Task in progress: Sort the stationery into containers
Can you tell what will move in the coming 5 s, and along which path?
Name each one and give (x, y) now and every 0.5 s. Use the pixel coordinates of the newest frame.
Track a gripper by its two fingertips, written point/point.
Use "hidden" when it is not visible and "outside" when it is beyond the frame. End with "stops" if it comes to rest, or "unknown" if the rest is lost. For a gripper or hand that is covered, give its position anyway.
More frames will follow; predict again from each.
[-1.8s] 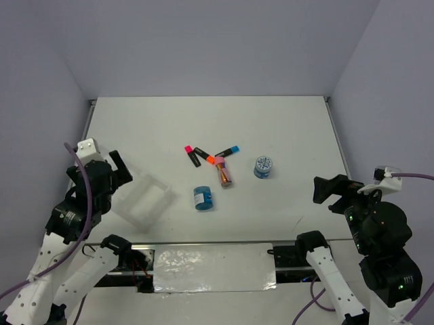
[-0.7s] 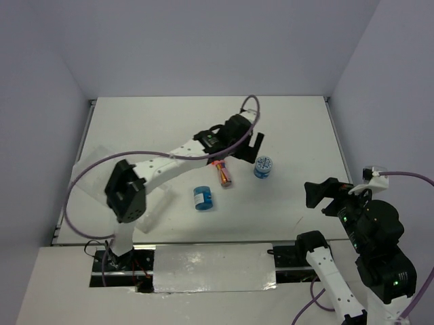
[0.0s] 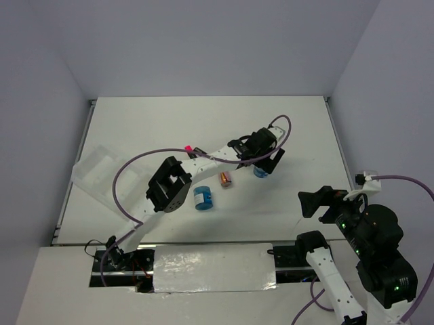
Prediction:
blue jar with patterned lid: (263, 167) (262, 167) (238, 144) (181, 156) (145, 182) (147, 189) (150, 190) (152, 190) stops
robot's left gripper: (255, 155)/(272, 167) (258, 157)/(272, 166) (254, 133)/(270, 142) (148, 150)/(169, 148) (132, 178)/(152, 173) (134, 183)/(153, 178) (137, 184)/(155, 178) (137, 184)/(156, 177) (134, 184)/(157, 175) (121, 169)/(146, 160) (114, 175)/(141, 168)
robot's right gripper: (300, 189)/(325, 190) (299, 189)/(325, 190) (299, 189)/(325, 190) (298, 189)/(323, 190) (295, 187)/(320, 188) (293, 187)/(317, 187) (290, 186)/(314, 186) (283, 186)/(306, 185) (268, 186)/(287, 184) (210, 200)/(233, 193) (190, 200)/(213, 195)

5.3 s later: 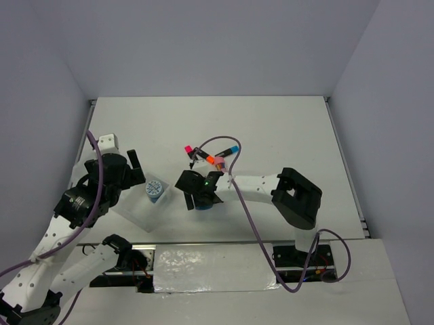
blue jar with white label: (203, 198) (202, 197) (203, 196) (210, 192) (210, 190) hidden hidden hidden hidden hidden hidden
robot's left gripper: (113, 175)/(140, 168) (132, 174)/(157, 169) (197, 179)/(212, 180) (204, 184)/(217, 184) (207, 185)/(216, 185) (154, 175)/(172, 168) (113, 192)/(131, 179) (119, 192)/(136, 179) (120, 190)/(137, 178) (122, 197)/(138, 185) (124, 198)/(140, 186)
robot's right gripper: (194, 203)/(213, 199) (200, 212)/(215, 204) (200, 211)/(211, 196) (205, 203)/(217, 188) (205, 203)/(217, 188) (218, 198)/(236, 181) (227, 198)/(246, 182) (226, 200)/(245, 184) (224, 201)/(243, 185) (221, 204)/(239, 187) (220, 205)/(239, 188)

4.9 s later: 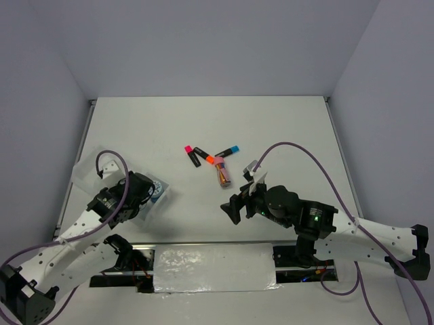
pink-capped black highlighter: (193, 156) (193, 156) (193, 156) (193, 156) (193, 156) hidden (193, 156) (190, 157) (181, 161) (172, 165) (155, 170)
robot's left gripper: (123, 200)/(140, 188) (125, 198)/(142, 186) (124, 200)/(144, 185) (123, 193)/(144, 179) (123, 175)/(148, 164) (114, 176)/(140, 168) (111, 177)/(138, 169) (112, 177)/(139, 169) (143, 169)/(165, 163) (164, 166)/(179, 160) (160, 159)/(164, 157)
robot's right gripper: (221, 205)/(239, 188) (220, 205)/(238, 189) (219, 207)/(237, 190) (218, 198)/(237, 185) (196, 170)/(206, 165) (193, 167)/(205, 161) (189, 162)/(200, 157) (193, 162)/(195, 161) (184, 167)/(190, 163) (175, 178)/(180, 174) (167, 184)/(187, 168)

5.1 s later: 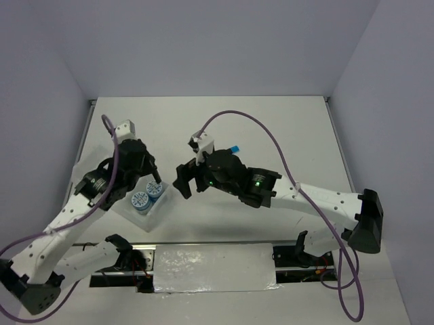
pink-capped black highlighter: (153, 171) (127, 176) (124, 179) (126, 186) stops
orange-capped black highlighter: hidden (204, 156) (204, 156) (204, 156) (204, 156) (203, 156) (202, 157) (191, 158) (176, 155) (176, 156) (169, 166)
robot's left gripper: (148, 159)/(152, 157) (118, 163)/(123, 163) (108, 163)/(122, 164) (104, 162)/(130, 159) (107, 169)/(133, 162) (114, 167)/(140, 162) (115, 167)/(140, 162) (143, 157)/(162, 151) (162, 154)/(172, 146) (160, 151)/(170, 147) (171, 148)/(176, 148)
robot's right gripper: (174, 182)/(194, 167) (204, 182)/(224, 169) (207, 182)/(228, 169) (202, 172)/(222, 161) (196, 158)/(207, 150) (200, 161)/(210, 153) (201, 162)/(205, 158) (191, 154)/(196, 150) (172, 163)/(178, 157) (176, 159)/(182, 155) (166, 172)/(172, 167)

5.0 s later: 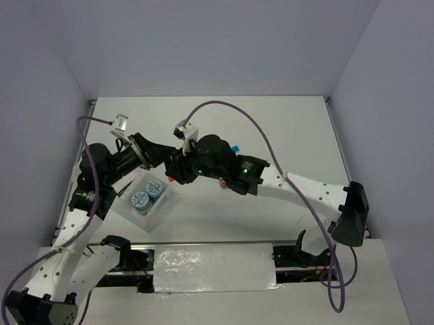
orange-capped black highlighter: (169, 166) (160, 161) (126, 161) (121, 174) (121, 183) stops
blue-capped black highlighter: (227, 152) (227, 152) hidden (227, 152) (227, 152) (227, 152) (227, 152) (229, 152) (235, 151) (245, 145) (247, 149)
robot's left gripper: (171, 148)/(176, 148) (160, 144)/(163, 144) (120, 150)/(124, 150) (116, 157)/(119, 157) (107, 158)/(125, 160) (99, 159)/(126, 152) (114, 163)/(140, 159) (116, 162)/(142, 158) (117, 161)/(143, 158) (126, 159)/(150, 159) (140, 156)/(162, 159)
robot's right gripper: (166, 172)/(172, 167) (165, 176)/(184, 161) (204, 164)/(224, 154) (212, 164)/(231, 153) (212, 164)/(231, 153) (221, 143)/(243, 148) (221, 144)/(237, 152) (227, 150)/(237, 158) (240, 146)/(244, 152) (246, 139)/(252, 143) (246, 147)/(253, 149)

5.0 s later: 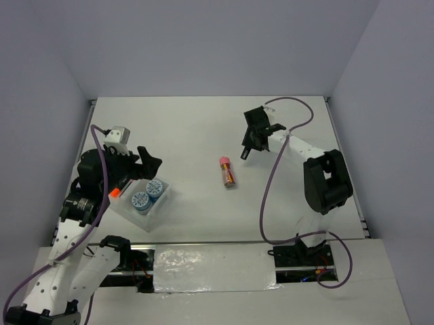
blue-capped black highlighter: (248, 148) (233, 162) (211, 170) (203, 175) (185, 175) (142, 173) (131, 174) (131, 177) (128, 183) stops
robot's left gripper: (139, 156)/(161, 159) (173, 159)/(184, 164) (197, 157)/(203, 165) (196, 158)/(203, 162) (196, 158)/(199, 159) (138, 152)/(144, 154) (115, 159)/(121, 161) (109, 161)/(127, 164) (99, 153)/(126, 146) (112, 165)/(138, 160) (148, 162)/(167, 159)
robot's right gripper: (247, 144)/(254, 146) (233, 145)/(240, 145) (206, 170)/(212, 166) (197, 173)/(203, 168) (185, 178)/(203, 161) (217, 179)/(237, 163) (226, 186)/(245, 169) (224, 186)/(243, 169) (222, 180)/(242, 173) (214, 183)/(230, 179) (214, 184)/(227, 180)

